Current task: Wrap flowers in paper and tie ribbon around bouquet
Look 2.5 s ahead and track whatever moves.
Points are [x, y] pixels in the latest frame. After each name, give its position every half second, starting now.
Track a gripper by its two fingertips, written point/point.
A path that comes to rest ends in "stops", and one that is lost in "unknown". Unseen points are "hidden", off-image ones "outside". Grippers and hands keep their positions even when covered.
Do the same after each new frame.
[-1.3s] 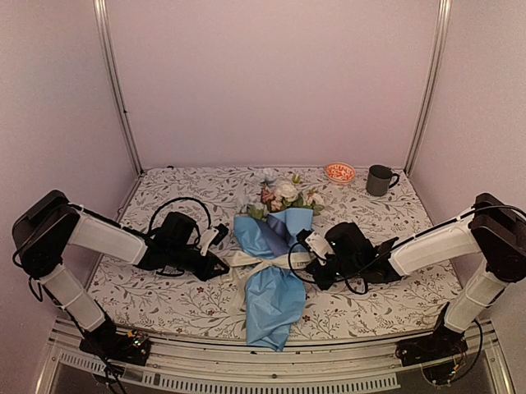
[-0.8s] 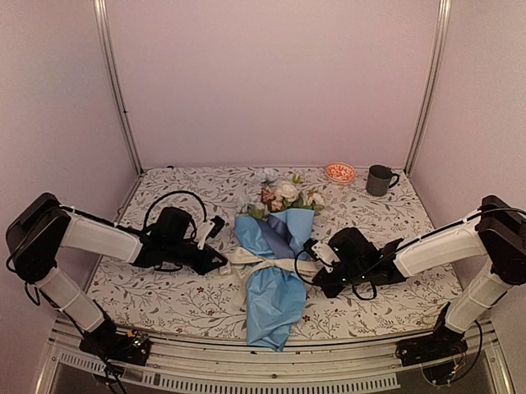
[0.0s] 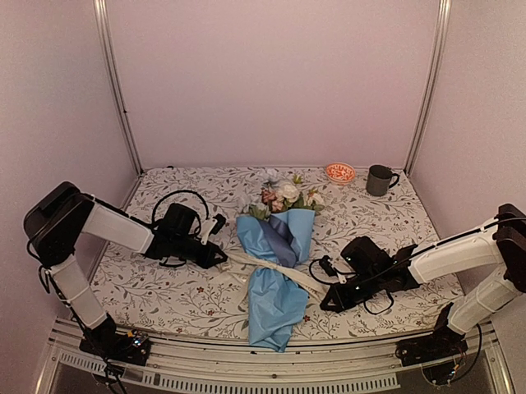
robot's left gripper: [225, 257]/[225, 258] [224, 259]/[224, 259] [226, 277]/[227, 277] [221, 275]/[236, 289] [189, 216]/[214, 224] [119, 217]/[148, 211]
robot's right gripper: [322, 308]/[322, 308] [321, 313]/[321, 313] [334, 283]/[334, 283] [332, 273]/[359, 270] [386, 199]/[410, 211] [413, 202]/[434, 218]

